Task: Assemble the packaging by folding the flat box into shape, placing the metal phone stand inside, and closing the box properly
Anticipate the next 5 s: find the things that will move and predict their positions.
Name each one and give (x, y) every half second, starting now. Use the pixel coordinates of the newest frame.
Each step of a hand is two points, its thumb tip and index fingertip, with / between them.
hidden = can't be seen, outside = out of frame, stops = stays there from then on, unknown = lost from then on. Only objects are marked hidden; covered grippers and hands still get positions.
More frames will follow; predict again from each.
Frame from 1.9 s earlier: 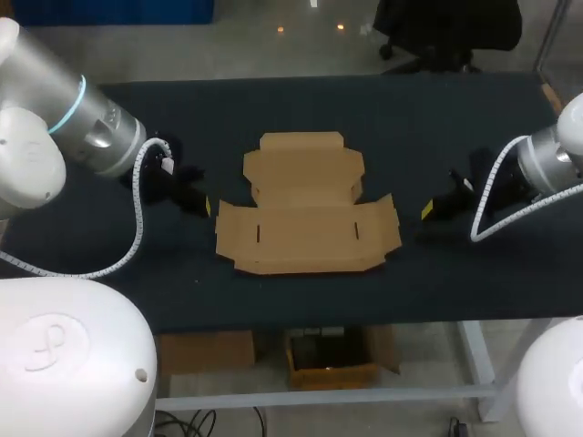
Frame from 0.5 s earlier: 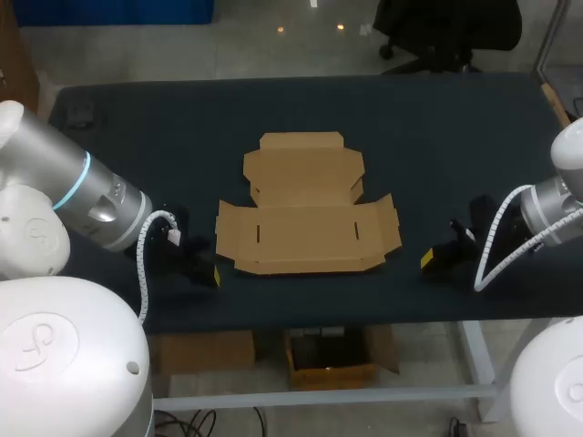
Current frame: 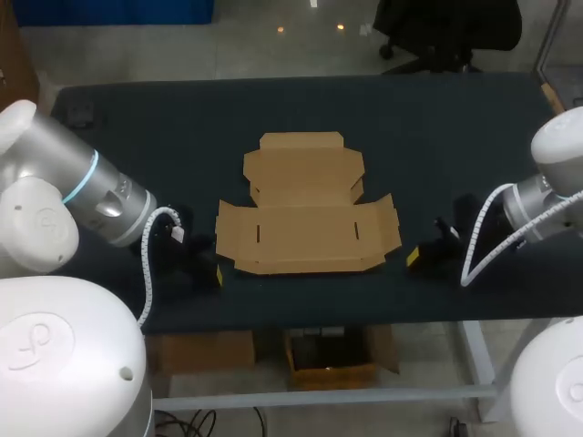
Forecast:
robot's left gripper: (215, 278) (215, 278) (218, 277) (220, 277) (225, 277) (228, 276) (229, 274) (232, 272) (233, 267) stops
robot's right gripper: (417, 263) (411, 264) (408, 265) (402, 266) (399, 266) (396, 264) (392, 262) (390, 262) (385, 258) stops

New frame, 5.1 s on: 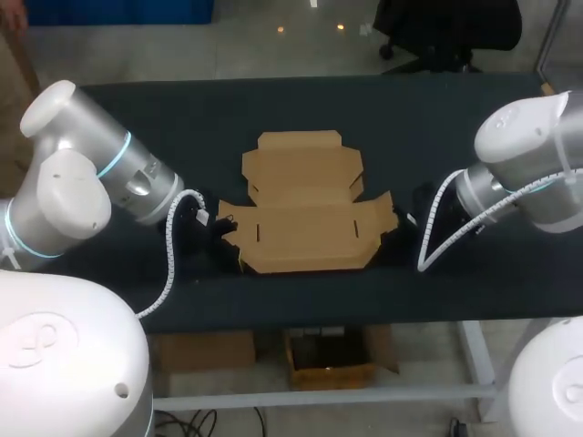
human hand on the left: outside outside outside outside outside outside outside (198, 29)/(206, 35) (53, 65)/(60, 76) (2, 98)/(4, 108) outside
human hand on the right: (25, 23)/(19, 33) (122, 48)/(114, 58) (205, 52)/(197, 62) (267, 23)/(260, 32) outside outside outside outside outside outside outside
robot's left gripper: (237, 263) (242, 259) (249, 260) (254, 262) (259, 262) (262, 260) (267, 261) (268, 265) (269, 268) (262, 254) (238, 233)
robot's right gripper: (381, 254) (378, 250) (372, 251) (367, 254) (365, 259) (362, 261) (360, 263) (355, 264) (354, 266) (371, 256) (393, 236)

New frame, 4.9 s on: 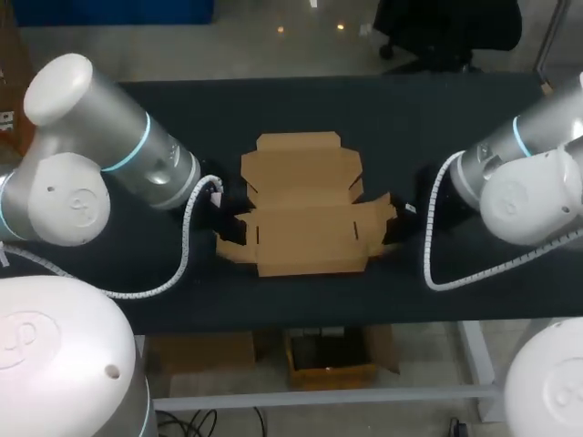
robot's left gripper: (242, 236) (228, 221) (212, 199) (199, 171) (202, 165) (201, 146) (199, 131) (197, 121) (198, 116) (196, 117) (190, 119)
robot's right gripper: (390, 239) (407, 222) (423, 199) (430, 177) (430, 173) (406, 156) (394, 156) (378, 159) (373, 162) (363, 160) (354, 164)

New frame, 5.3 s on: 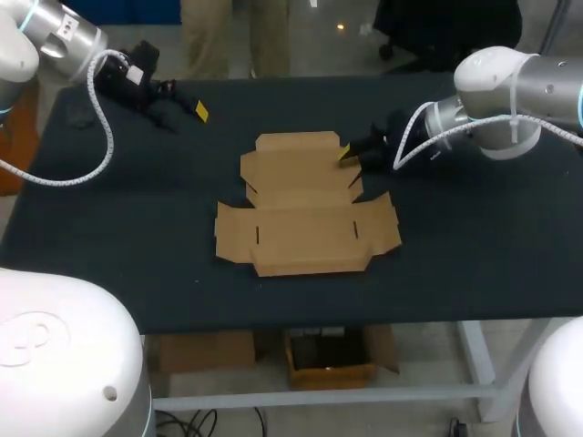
brown cardboard box: (305, 209) (306, 203) (306, 196) (308, 191) (310, 184) (310, 177) (306, 169) (302, 162) (298, 158) (295, 155) (293, 152)
human hand on the left: outside outside outside outside outside outside outside (157, 5)/(164, 9) (127, 10)/(135, 16) (97, 15)/(107, 23) outside
robot's left gripper: (188, 119) (190, 125) (200, 120) (201, 120) (200, 120) (206, 115) (219, 114) (230, 111) (247, 109) (256, 109) (263, 109)
robot's right gripper: (350, 163) (350, 159) (355, 146) (359, 135) (358, 133) (365, 130) (362, 120) (357, 113) (354, 109) (352, 105) (349, 101)

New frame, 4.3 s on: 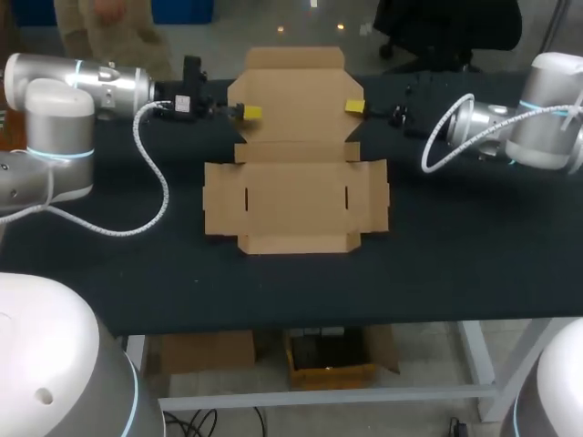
brown cardboard box: (296, 156) (294, 153) (292, 150) (291, 149) (290, 147) (288, 141) (289, 133) (290, 126) (292, 119) (296, 116) (298, 115)
robot's left gripper: (252, 109) (261, 109) (264, 108) (263, 108) (263, 108) (259, 102) (258, 94) (261, 88) (263, 82) (269, 78) (269, 79)
robot's right gripper: (353, 107) (350, 102) (348, 100) (348, 100) (352, 99) (370, 100) (384, 106) (395, 116) (401, 139) (400, 161) (399, 167)

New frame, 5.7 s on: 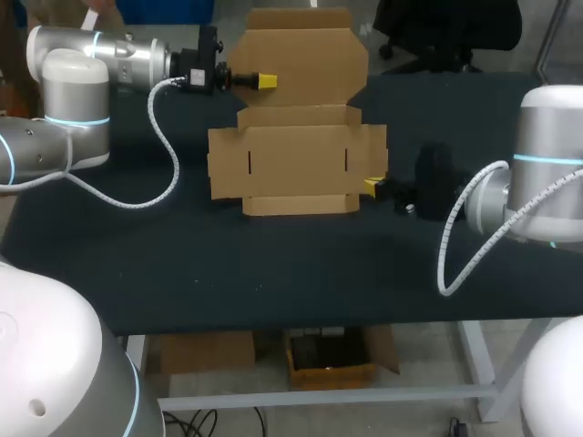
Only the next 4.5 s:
brown cardboard box: (298, 115) (302, 117) (308, 110) (315, 106) (318, 114) (316, 120) stops
human hand on the right: (104, 6)/(96, 12) (138, 8)/(130, 17) outside outside outside outside outside outside outside outside
robot's left gripper: (269, 78) (272, 81) (278, 76) (283, 75) (287, 84) (284, 91) stops
robot's right gripper: (374, 183) (363, 201) (363, 205) (370, 212) (377, 218) (370, 217) (353, 219) (343, 216) (331, 214) (326, 211)

